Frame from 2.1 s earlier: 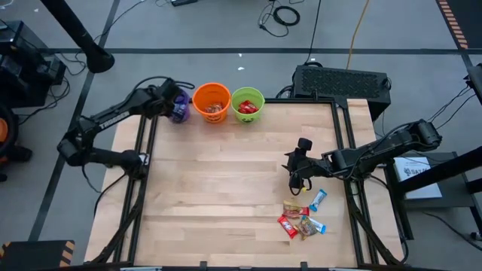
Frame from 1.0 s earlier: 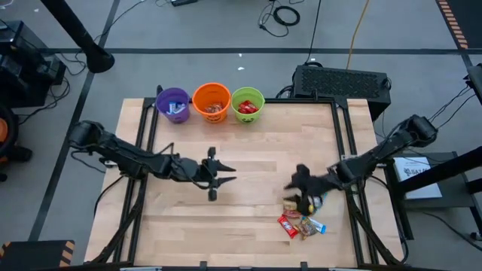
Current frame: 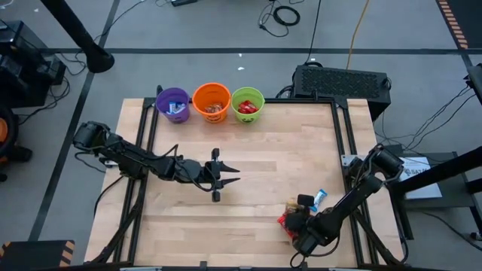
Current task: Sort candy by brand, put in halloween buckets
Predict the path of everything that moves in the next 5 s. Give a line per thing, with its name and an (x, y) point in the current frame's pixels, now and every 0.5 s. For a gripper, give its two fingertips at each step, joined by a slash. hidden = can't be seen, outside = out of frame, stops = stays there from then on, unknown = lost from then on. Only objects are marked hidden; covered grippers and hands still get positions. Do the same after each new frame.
gold and brown candy packet: (294, 209) (293, 208) (294, 207) (294, 209) (290, 188) (299, 148) (287, 165) (283, 157) (279, 150) (265, 129) (234, 89)
robot's left gripper: (240, 172)/(240, 179) (240, 172)/(240, 179) (240, 172)/(240, 179) (240, 172)/(240, 178) (241, 170)/(241, 177) (242, 168)/(242, 175) (241, 170)/(242, 178) (239, 170)/(240, 177) (239, 169)/(240, 176) (235, 162)/(236, 169) (215, 148)/(217, 154)
robot's right gripper: (293, 218)/(293, 215) (298, 220)/(299, 219) (296, 221)/(298, 212) (298, 217)/(298, 215) (289, 193)/(290, 192) (297, 161)/(298, 159) (289, 174)/(288, 172) (283, 165)/(283, 164) (276, 175)/(276, 174) (274, 150)/(274, 149) (239, 93)/(240, 92)

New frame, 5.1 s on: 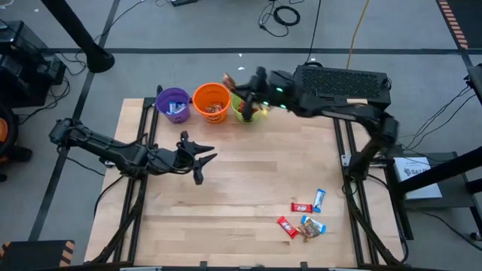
gold and brown candy packet: (228, 81) (221, 94) (218, 105) stops
blue and white candy bar: (319, 200) (319, 200) (319, 200) (319, 200) (319, 200) hidden (318, 198) (318, 193) (318, 188) (318, 188) hidden
robot's left gripper: (215, 148)/(217, 154) (214, 149)/(216, 156) (214, 149)/(217, 155) (215, 152)/(217, 158) (223, 159)/(225, 166) (230, 167)/(231, 173) stops
robot's right gripper: (232, 90)/(232, 88) (218, 99)/(219, 97) (218, 98)/(220, 94) (261, 138)/(261, 133) (290, 201)/(290, 196) (315, 216)/(316, 211) (319, 214)/(319, 208) (323, 207)/(323, 203) (326, 191)/(329, 186) (310, 194)/(312, 184) (308, 188)/(311, 179)

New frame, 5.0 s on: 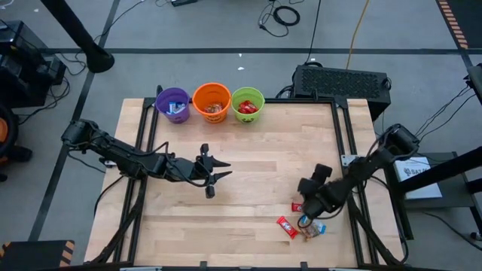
blue and white candy bar: hidden hidden (319, 187) (315, 187) (297, 189) (293, 189) stops
robot's right gripper: (308, 188)/(311, 179) (308, 193)/(312, 183) (333, 189)/(337, 181) (320, 193)/(323, 186) (308, 199)/(309, 191) (306, 192)/(306, 184) (302, 196)/(301, 188) (303, 197)/(303, 189) (302, 196)/(303, 188) (302, 198)/(303, 192) (301, 194)/(301, 194)

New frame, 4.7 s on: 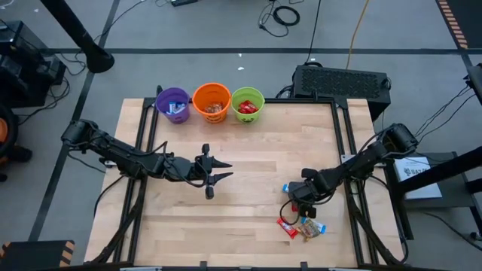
blue and white candy bar: (294, 189) (289, 186) (280, 166) (271, 163) (264, 170) (263, 168) (264, 168) (264, 168) (265, 168) (266, 166) (262, 160)
robot's left gripper: (232, 166)/(233, 173) (232, 166)/(233, 173) (233, 164)/(234, 171) (232, 160)/(232, 168) (234, 152)/(236, 160) (247, 166)/(249, 180) (261, 167)/(262, 176) (262, 166)/(263, 173) (262, 167)/(262, 171) (262, 167)/(262, 170) (260, 160)/(261, 164)
robot's right gripper: (302, 197)/(302, 194) (297, 192)/(297, 192) (279, 168)/(279, 168) (277, 172)/(277, 172) (274, 165)/(274, 165) (274, 161)/(274, 161) (275, 162)/(275, 162) (275, 162)/(275, 162) (275, 162)/(275, 162) (275, 163)/(275, 163) (288, 157)/(291, 146)

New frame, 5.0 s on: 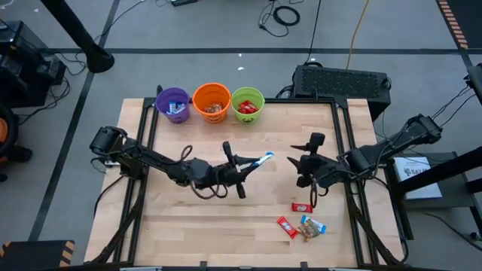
blue and white candy bar: (262, 160) (249, 151) (244, 155) (233, 131) (206, 94) (186, 95) (173, 96) (176, 107) stops
robot's left gripper: (260, 160)/(261, 164) (246, 148)/(247, 153) (240, 153)/(242, 158) (237, 133)/(240, 136) (204, 82)/(208, 83) (173, 77)/(176, 78) (178, 88)/(184, 91) (173, 81)/(187, 86) (210, 128)/(214, 136) (233, 169)/(234, 180) (233, 186)/(233, 197)
robot's right gripper: (288, 157)/(291, 146) (291, 156)/(294, 146) (290, 159)/(293, 149) (290, 160)/(293, 150) (290, 160)/(293, 150) (290, 163)/(292, 152) (290, 163)/(292, 152) (290, 163)/(292, 152) (289, 163)/(292, 152) (293, 195)/(294, 185) (307, 243)/(306, 232)

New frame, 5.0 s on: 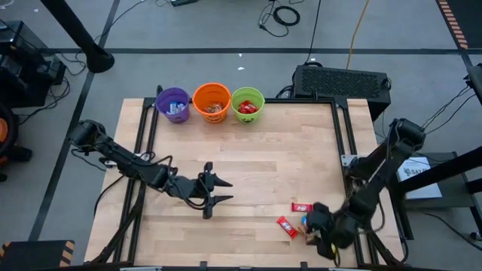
brown candy packet: (309, 230) (309, 230) (309, 230) (307, 213) (305, 193) (303, 175) (302, 161) (293, 165) (260, 122) (234, 80) (218, 104)
robot's left gripper: (233, 186)/(233, 197) (234, 183)/(234, 193) (234, 182)/(234, 193) (233, 182)/(233, 193) (235, 176)/(236, 187) (237, 165)/(239, 176) (236, 158)/(239, 169) (236, 157)/(239, 168) (218, 137)/(225, 146) (212, 139)/(218, 148) (211, 145)/(217, 155)
robot's right gripper: (307, 243)/(306, 232) (318, 253)/(318, 241) (315, 239)/(315, 228) (316, 234)/(316, 231) (310, 226)/(310, 226) (315, 147)/(315, 147) (315, 141)/(315, 141) (298, 165)/(298, 165) (265, 120)/(265, 120) (229, 80)/(229, 80) (216, 93)/(219, 89)

